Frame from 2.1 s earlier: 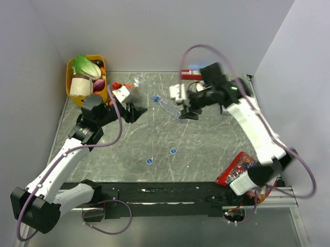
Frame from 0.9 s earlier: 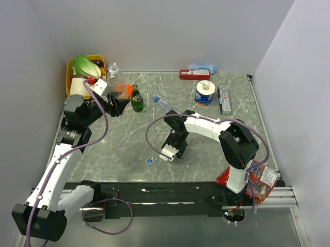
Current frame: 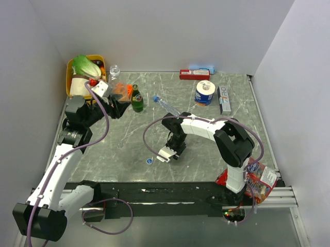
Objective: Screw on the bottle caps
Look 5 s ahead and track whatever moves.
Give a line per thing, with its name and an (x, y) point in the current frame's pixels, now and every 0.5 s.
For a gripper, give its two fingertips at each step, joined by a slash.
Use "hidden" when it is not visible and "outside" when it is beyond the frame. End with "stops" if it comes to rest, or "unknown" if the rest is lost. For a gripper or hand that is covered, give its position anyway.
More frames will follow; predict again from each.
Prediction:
clear plastic bottle: (118, 86) (124, 90) (152, 122) (154, 132) (154, 134) (154, 134) (153, 134) (153, 130) (153, 125) (153, 123) (153, 122)
robot's left gripper: (123, 96)/(130, 102) (129, 99)/(136, 105) (156, 126)/(157, 136) (159, 134)/(159, 144) (161, 133)/(160, 143) (160, 133)/(159, 142) (160, 132)/(160, 141) (159, 130)/(160, 139) (156, 125)/(159, 134) (156, 124)/(160, 132) (158, 120)/(162, 129)
robot's right gripper: (177, 155)/(171, 152) (179, 149)/(175, 145) (186, 132)/(184, 125) (182, 133)/(179, 126) (179, 140)/(176, 133) (176, 135)/(173, 128) (176, 136)/(173, 130) (173, 130)/(171, 123) (169, 116)/(170, 110) (168, 114)/(170, 108) (167, 120)/(173, 107)

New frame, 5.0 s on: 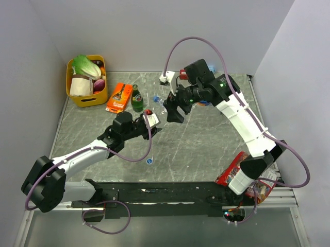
clear plastic bottle: (153, 121) (156, 125) (158, 126) (159, 127) (159, 128) (159, 125) (159, 117) (160, 117) (160, 126) stops
white and blue bottle cap: hidden (175, 114) (178, 122) (179, 126) (178, 127) hidden (176, 107) (178, 108) (180, 125) hidden hidden
robot's left gripper: (158, 120)/(162, 129) (159, 125)/(162, 134) (162, 126)/(162, 135) (162, 127)/(161, 136) (161, 127)/(161, 137) (162, 121)/(163, 130) (155, 112)/(159, 121) (157, 116)/(160, 124) (161, 125)/(162, 135) stops
robot's right gripper: (167, 121)/(173, 106) (194, 138)/(197, 119) (188, 132)/(181, 116) (185, 135)/(178, 124) (183, 133)/(178, 125) (180, 122)/(178, 115) (175, 111)/(178, 108) (187, 120)/(188, 99) (187, 135)/(180, 119) (184, 134)/(179, 124) (181, 131)/(178, 124)

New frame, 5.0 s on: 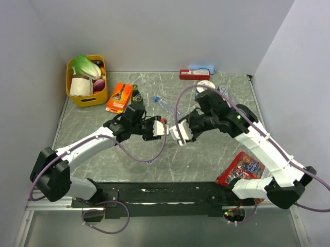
clear plastic bottle: (159, 128) (159, 123) (158, 123) (158, 123) (158, 127) (158, 128) (157, 118) (159, 117) (159, 125) stops
white and blue bottle cap: hidden hidden hidden (176, 116) (177, 124) hidden (174, 109) (177, 107) (178, 121) (178, 124) hidden
robot's left gripper: (161, 127)/(162, 136) (155, 117)/(159, 125) (154, 111)/(159, 118) (158, 124)/(160, 134) (160, 127)/(161, 136) (161, 128)/(161, 137) (154, 113)/(158, 121) (153, 108)/(157, 116) (159, 124)/(160, 133) stops
robot's right gripper: (181, 130)/(178, 124) (174, 111)/(176, 107) (179, 90)/(187, 85) (186, 128)/(185, 110) (184, 136)/(177, 121) (178, 131)/(175, 125) (172, 109)/(174, 103) (175, 82)/(180, 77) (186, 134)/(181, 119) (182, 132)/(177, 120) (178, 128)/(176, 121)

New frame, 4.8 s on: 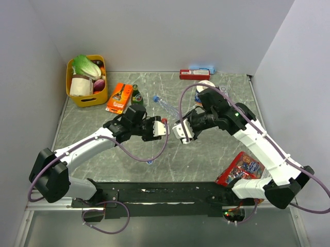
clear plastic bottle: (159, 128) (158, 120) (158, 116) (158, 122) (158, 127) (158, 126) (158, 118) (160, 115) (159, 124) (158, 127) (157, 126)
white and blue bottle cap: hidden (173, 105) (175, 105) (177, 116) hidden hidden hidden (180, 104) (180, 118) (179, 124) (178, 123)
robot's left gripper: (159, 127)/(160, 136) (157, 117)/(160, 126) (157, 116)/(162, 124) (159, 124)/(160, 133) (161, 126)/(161, 135) (161, 126)/(161, 135) (160, 114)/(163, 123) (160, 111)/(164, 120) (158, 124)/(159, 133) stops
robot's right gripper: (179, 130)/(176, 124) (173, 113)/(174, 107) (170, 105)/(174, 101) (183, 120)/(181, 105) (183, 135)/(176, 121) (178, 130)/(175, 123) (171, 119)/(171, 119) (176, 101)/(182, 89) (183, 121)/(181, 105) (185, 135)/(180, 121) (182, 128)/(179, 118)

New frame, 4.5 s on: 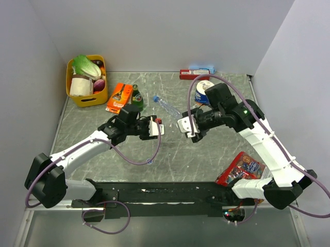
clear plastic bottle: (158, 127) (157, 126) (156, 125) (159, 124) (168, 117) (185, 114) (195, 120) (195, 123) (195, 123) (197, 127) (207, 142)
white and blue bottle cap: (179, 124) (178, 122) (177, 120) (180, 119) (184, 113) (194, 112) (201, 120) hidden hidden (214, 126) (210, 139)
robot's left gripper: (158, 125)/(159, 134) (159, 124)/(159, 134) (157, 124)/(159, 133) (156, 116)/(160, 134) (149, 121)/(153, 138) (146, 122)/(150, 140) (146, 124)/(150, 141) (146, 125)/(151, 143) stops
robot's right gripper: (185, 134)/(180, 121) (182, 128)/(179, 119) (179, 123)/(178, 117) (180, 122)/(179, 117) (190, 115)/(189, 109) (201, 109)/(200, 104) (211, 121)/(210, 116) (207, 124)/(206, 119) (205, 123)/(204, 117) (204, 124)/(201, 112) (202, 125)/(200, 112)

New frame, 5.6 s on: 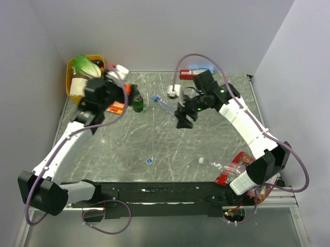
clear plastic bottle: (223, 166) (212, 172) (208, 175) (207, 179) stops
white and blue bottle cap: (202, 161) (193, 164) (189, 165) stops
clear plastic bottle: (121, 148) (121, 148) (121, 148) (120, 149) (156, 118) (151, 106) (147, 100) (144, 101) (139, 101) (127, 99) (117, 99)
robot's left gripper: (121, 81)/(138, 91) (70, 90)/(91, 88) (70, 99)/(91, 96) (76, 101)/(97, 99) (113, 106)/(125, 117) (136, 107)/(142, 120) (148, 104)/(152, 117) (153, 107)/(155, 119) (148, 109)/(152, 118) (127, 105)/(135, 113) (117, 107)/(126, 113)
robot's right gripper: (176, 127)/(177, 114) (128, 136)/(126, 120) (117, 148)/(114, 133) (117, 146)/(116, 142) (157, 104)/(158, 99) (156, 93)/(157, 88) (152, 89)/(153, 84) (148, 89)/(149, 85) (151, 94)/(155, 82) (164, 136)/(159, 125) (157, 155)/(147, 150)

